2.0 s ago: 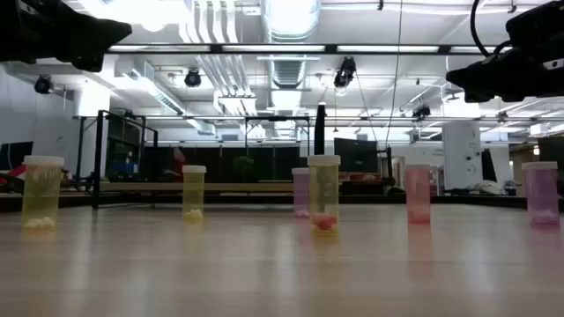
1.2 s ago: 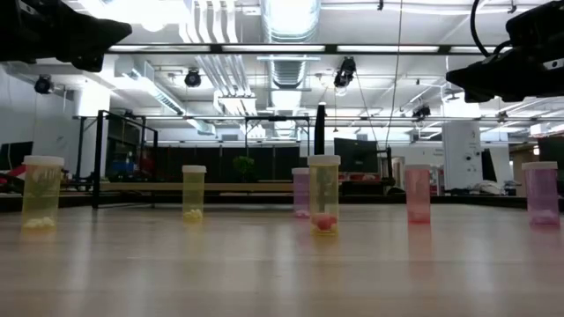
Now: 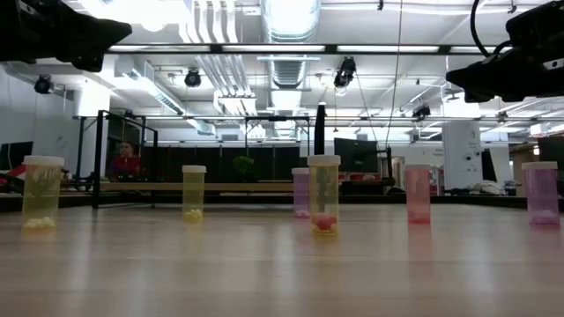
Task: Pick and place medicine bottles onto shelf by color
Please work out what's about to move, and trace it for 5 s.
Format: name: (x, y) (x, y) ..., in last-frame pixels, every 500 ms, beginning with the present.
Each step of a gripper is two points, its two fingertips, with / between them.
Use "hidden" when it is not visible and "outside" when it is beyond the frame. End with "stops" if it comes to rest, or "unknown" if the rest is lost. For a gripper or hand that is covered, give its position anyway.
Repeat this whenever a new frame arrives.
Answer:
robot's left gripper: (134, 37)/(134, 37) (134, 37)/(134, 37) (134, 37)/(134, 37) (134, 37)/(134, 37) outside outside outside outside outside (232, 16)/(232, 16) (210, 120)/(209, 116)
robot's right gripper: (450, 96)/(450, 96) (450, 96)/(450, 96) (450, 96)/(450, 96) (450, 94)/(450, 94) (445, 50)/(445, 50) (447, 36)/(447, 36) (435, 57)/(435, 57) (442, 33)/(442, 33) (449, 17)/(449, 17) outside outside

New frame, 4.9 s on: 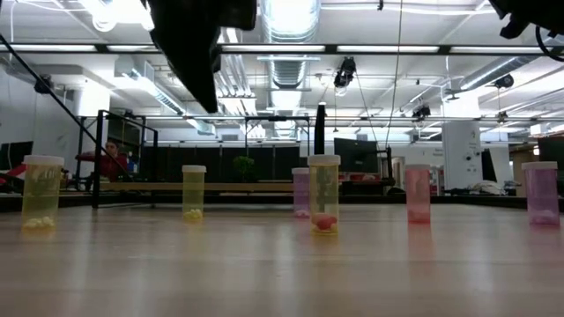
yellow bottle with white pills: (194, 193) (194, 193) (194, 193) (194, 193) (187, 173) (180, 151) (158, 152) (150, 159) (145, 163) stops
robot's left gripper: (211, 109)/(209, 106) (198, 147)/(191, 144) (201, 162)/(197, 162) (195, 170)/(192, 170) (189, 154)/(186, 154) (179, 132)/(183, 133) (156, 139)/(162, 141) (147, 145)/(153, 148) (145, 147)/(151, 151) (143, 147)/(151, 152) (144, 141)/(150, 147)

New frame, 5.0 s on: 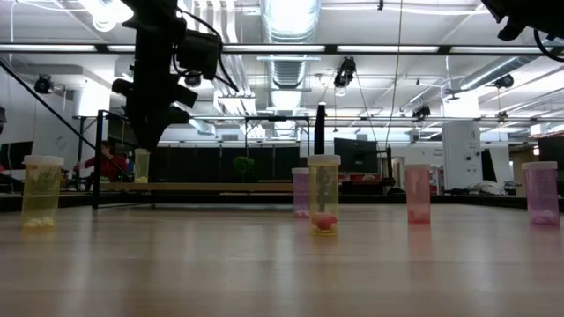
wide amber pill bottle: hidden hidden hidden hidden hidden hidden hidden hidden hidden (197, 105) (186, 134)
robot's left gripper: (144, 141)/(150, 147) (174, 110)/(182, 109) (142, 31)/(152, 11) outside outside outside outside outside (155, 20)/outside (191, 95)/(196, 89) (180, 121)/(188, 120)

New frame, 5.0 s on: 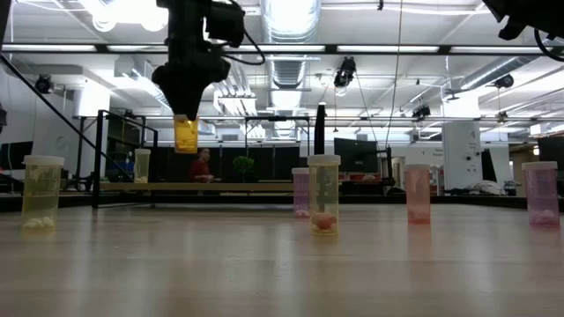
wide amber pill bottle: (186, 134) (180, 147) (175, 159) (176, 160) (178, 161) (177, 163) stops
robot's left gripper: (180, 121)/(188, 120) (176, 134)/(185, 133) (170, 144)/(178, 144) (170, 145)/(179, 145) (174, 145)/(183, 146) (171, 150)/(180, 150) (171, 142)/(182, 143) (211, 87)/(221, 78) outside outside outside
robot's right gripper: outside outside outside outside outside outside outside outside outside outside (333, 1)/(333, 1)

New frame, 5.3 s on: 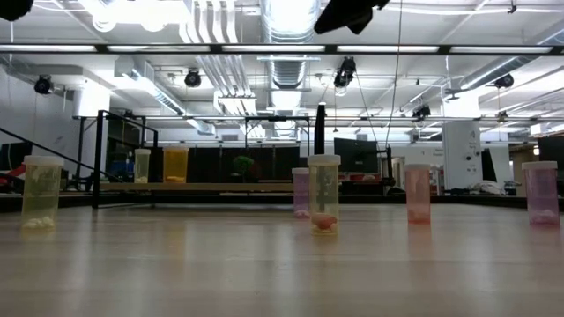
purple pill bottle: (302, 193) (302, 193) (302, 193) (302, 193) (298, 187) (279, 161) (262, 140) (253, 147) (244, 154) (239, 161) (240, 166)
robot's right gripper: (315, 36)/(315, 36) (311, 93)/(311, 93) (307, 112)/(306, 115) (304, 171)/(304, 166) (297, 186)/(298, 182) (297, 185)/(297, 183) (246, 113)/(248, 115) (224, 118)/(226, 118) (236, 145)/(239, 145) (237, 156)/(239, 156) (236, 156)/(241, 155)

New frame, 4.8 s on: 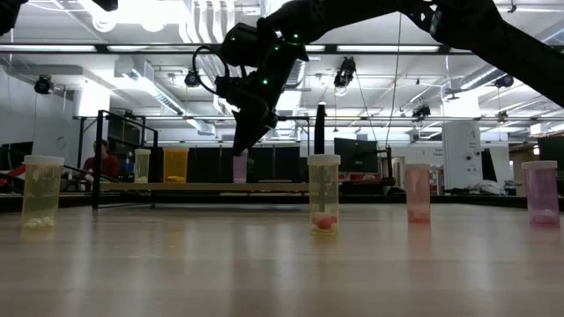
robot's right gripper: (236, 156)/(240, 156) (238, 124)/(243, 126) (290, 44)/(289, 57) (328, 49)/(323, 72) (330, 88)/(316, 109) (326, 126)/(312, 141) (321, 120)/(308, 137) (321, 120)/(308, 136) (320, 136)/(307, 151) (327, 158)/(314, 171) (313, 165)/(304, 177)

